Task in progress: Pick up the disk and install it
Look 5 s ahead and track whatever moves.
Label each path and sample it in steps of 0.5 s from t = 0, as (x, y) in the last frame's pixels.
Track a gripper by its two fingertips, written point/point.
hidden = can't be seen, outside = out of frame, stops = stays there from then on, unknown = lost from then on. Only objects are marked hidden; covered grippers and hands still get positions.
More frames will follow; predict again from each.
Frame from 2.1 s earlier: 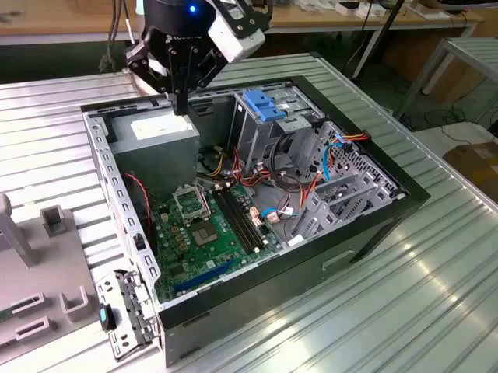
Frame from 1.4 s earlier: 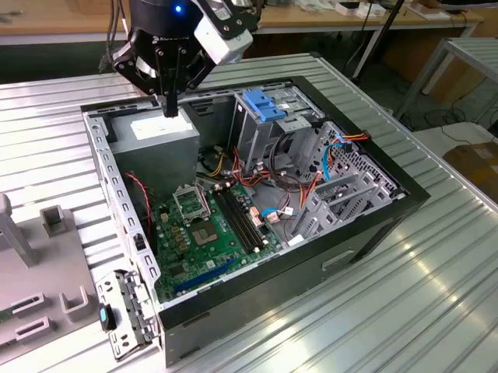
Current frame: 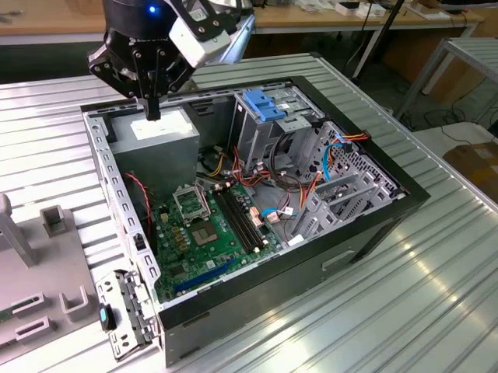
gripper: (153, 117)/(153, 117) (150, 118)/(150, 118) (147, 118)/(147, 118) (145, 119)/(145, 119) (141, 119)/(141, 119) (138, 120)/(138, 120) (134, 121)/(134, 121) (131, 121)/(130, 121) (126, 122)/(126, 122) (116, 123)/(116, 123) (104, 123)/(103, 123)

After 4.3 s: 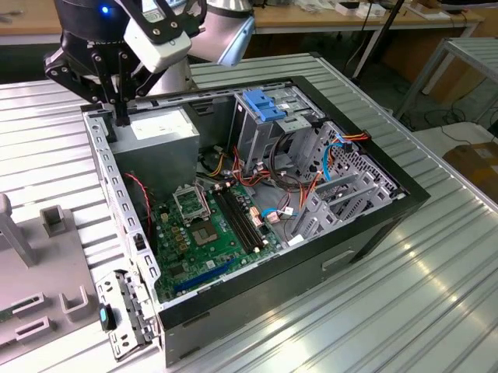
gripper: (121, 123)/(121, 123) (111, 123)/(110, 123) (99, 124)/(98, 124) (92, 125)/(92, 125) (80, 127)/(80, 128) (71, 129)/(70, 129) (63, 130)/(62, 131) (49, 133)/(49, 133) (37, 135)/(36, 135) (19, 138)/(19, 138) outside

